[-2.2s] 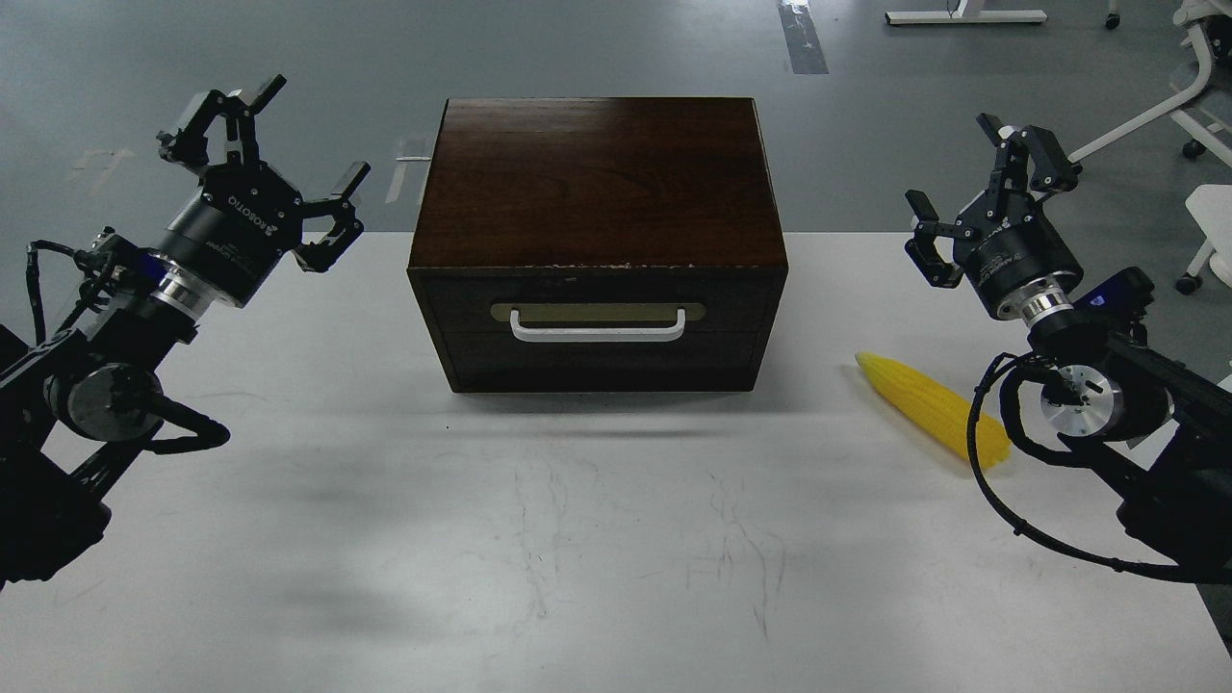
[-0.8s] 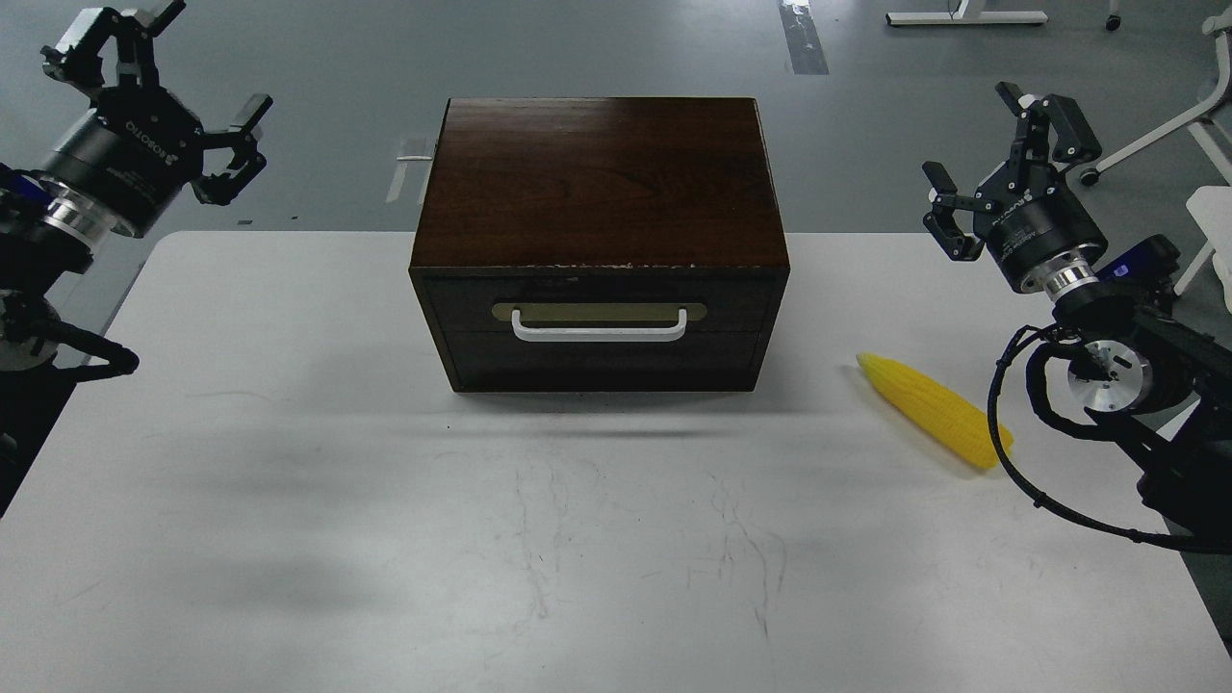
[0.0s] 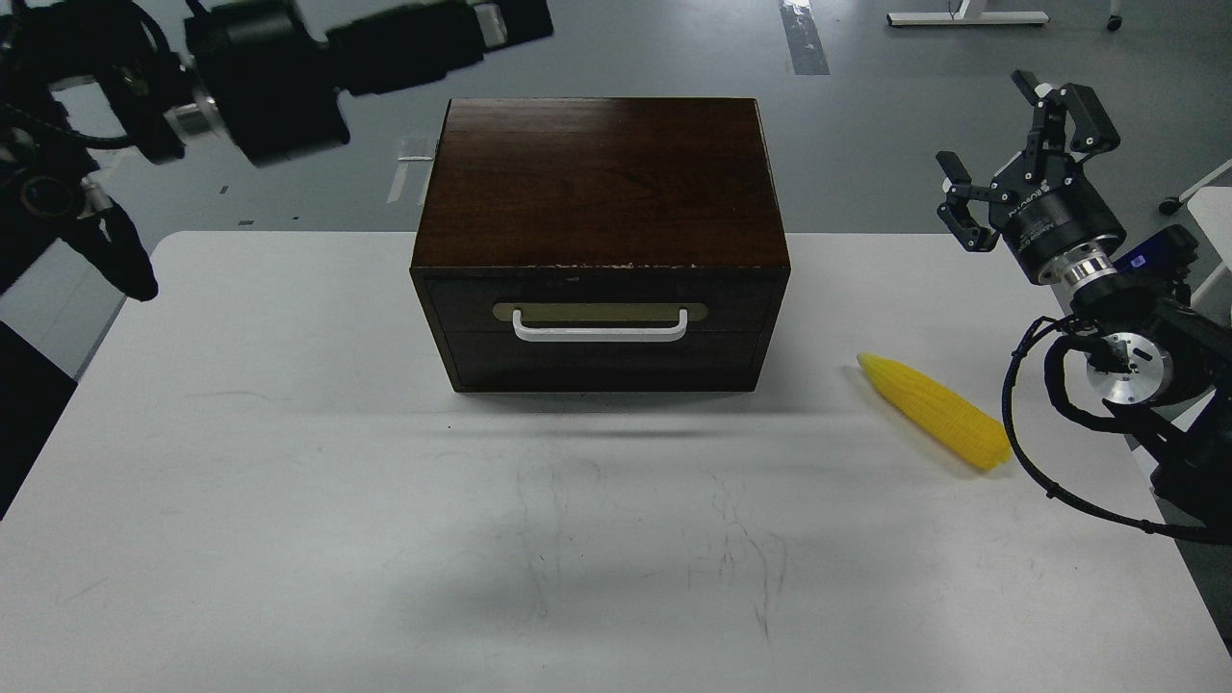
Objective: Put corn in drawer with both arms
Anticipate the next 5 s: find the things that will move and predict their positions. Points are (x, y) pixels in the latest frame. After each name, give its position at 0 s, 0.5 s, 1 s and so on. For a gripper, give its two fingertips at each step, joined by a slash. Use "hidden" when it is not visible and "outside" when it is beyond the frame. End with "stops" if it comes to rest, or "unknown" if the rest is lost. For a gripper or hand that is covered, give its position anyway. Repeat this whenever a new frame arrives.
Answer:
dark wooden drawer with white handle: (599, 281) (599, 281) (599, 281) (599, 281) (599, 282) (599, 292) (599, 316) (599, 329) (599, 341) stops
robot's left gripper: (550, 11)/(520, 20) (639, 381)/(621, 290) (651, 401)/(643, 309) (615, 396)/(605, 311) (605, 414)/(596, 330) (612, 439)/(608, 353) (639, 495)/(645, 402) (650, 532)/(662, 435) (654, 509)/(667, 412) (834, 392)/(825, 263) outside
robot's right gripper: (1020, 77)/(948, 150) (1029, 92)/(958, 164) (1028, 98)/(958, 170) (1030, 97)/(959, 169) (1039, 94)/(968, 166) (1041, 93)/(969, 166) (1047, 96)/(975, 169) stops

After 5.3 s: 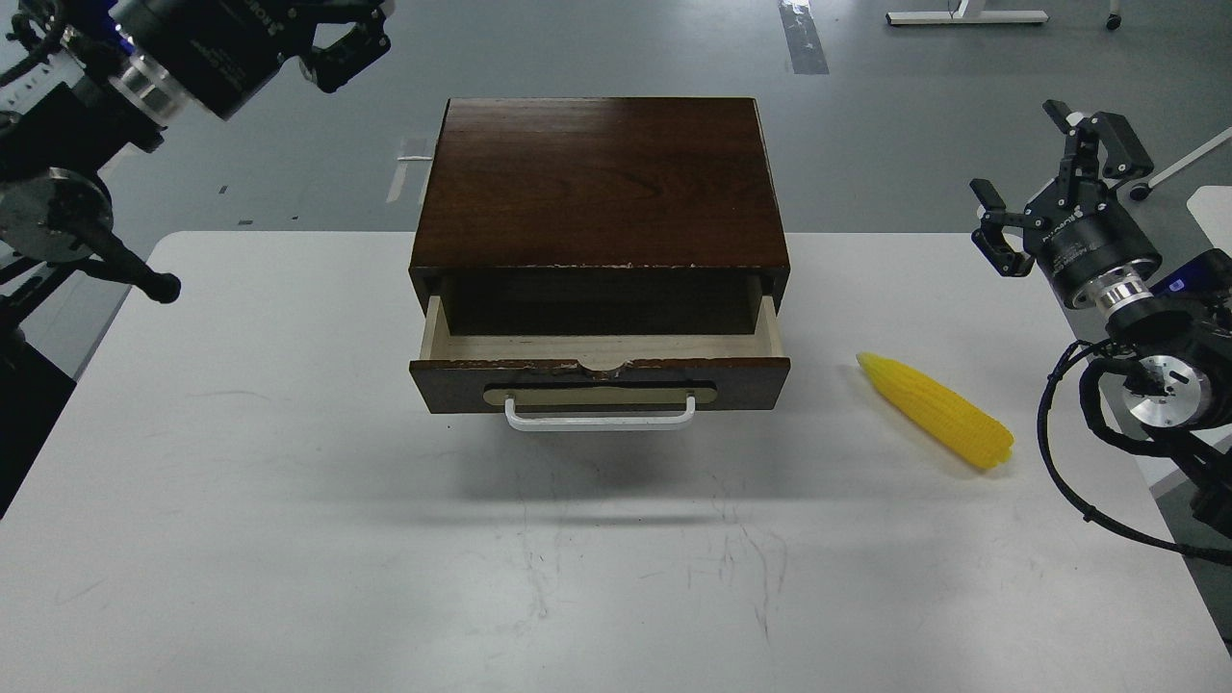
yellow corn cob: (936, 410) (936, 410) (936, 410) (936, 410) (937, 410) (941, 409) (949, 382) (868, 241) (761, 102) (660, 156) (629, 242)
robot's left gripper: outside (240, 5)/(320, 95) (257, 9)/(335, 98) (261, 11)/(339, 100) (262, 11)/(340, 100) (259, 10)/(337, 99) (259, 9)/(337, 99) (256, 1)/(335, 92) outside/(334, 89) (249, 1)/(330, 91) outside/(323, 79)
robot's right gripper: (1057, 105)/(985, 177) (1028, 116)/(1005, 191) (975, 325)/(1035, 324) (908, 365)/(966, 348) (923, 410)/(980, 382) (919, 428)/(950, 410) (947, 401)/(947, 401) (905, 240)/(905, 239) (761, 116)/(761, 116) (664, 173)/(664, 173) (654, 262)/(654, 260)

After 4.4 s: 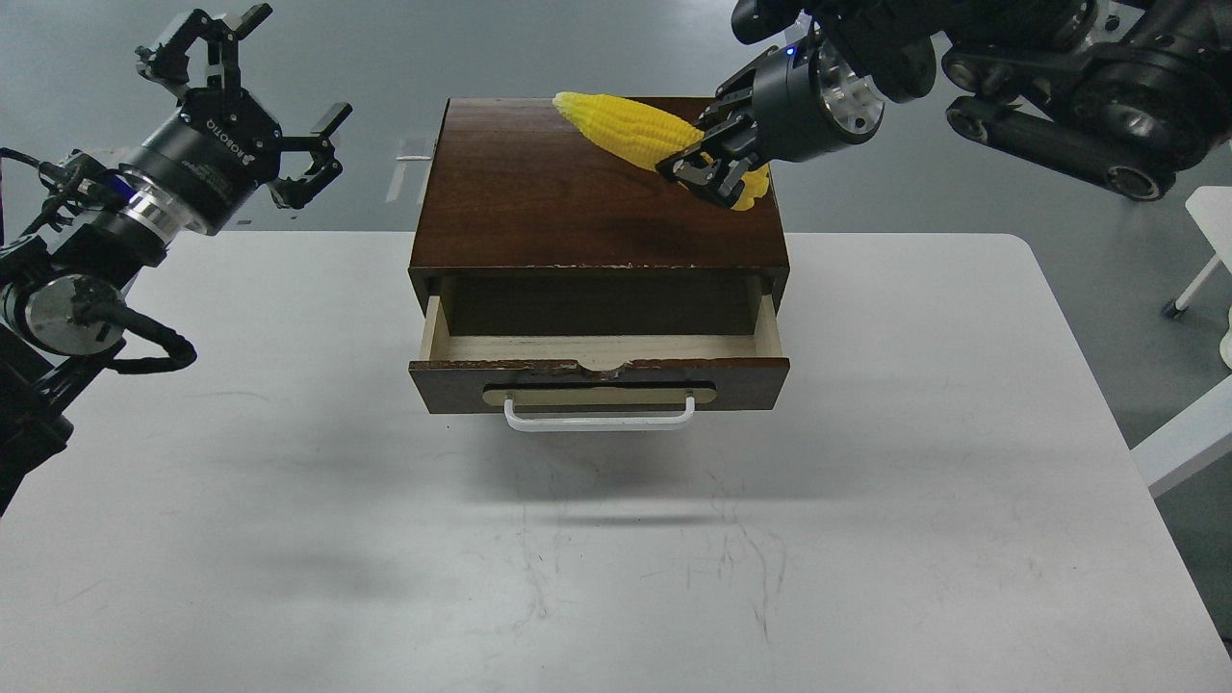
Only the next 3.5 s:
yellow corn cob: (664, 146) (628, 237) (636, 282) (637, 310) (635, 340) stops
robot's left gripper: (251, 2)/(331, 92) outside/(322, 79) outside/(322, 81) outside/(321, 79) outside/(318, 76) outside/(321, 74) outside/(339, 88) (297, 31)/(371, 117)
robot's right gripper: (672, 165)/(672, 165) (651, 255)/(651, 254) (668, 312)/(669, 294) (655, 346)/(658, 291) (656, 349)/(660, 285) (628, 238)/(665, 157) outside/(837, 51) (970, 87)/(915, 167)

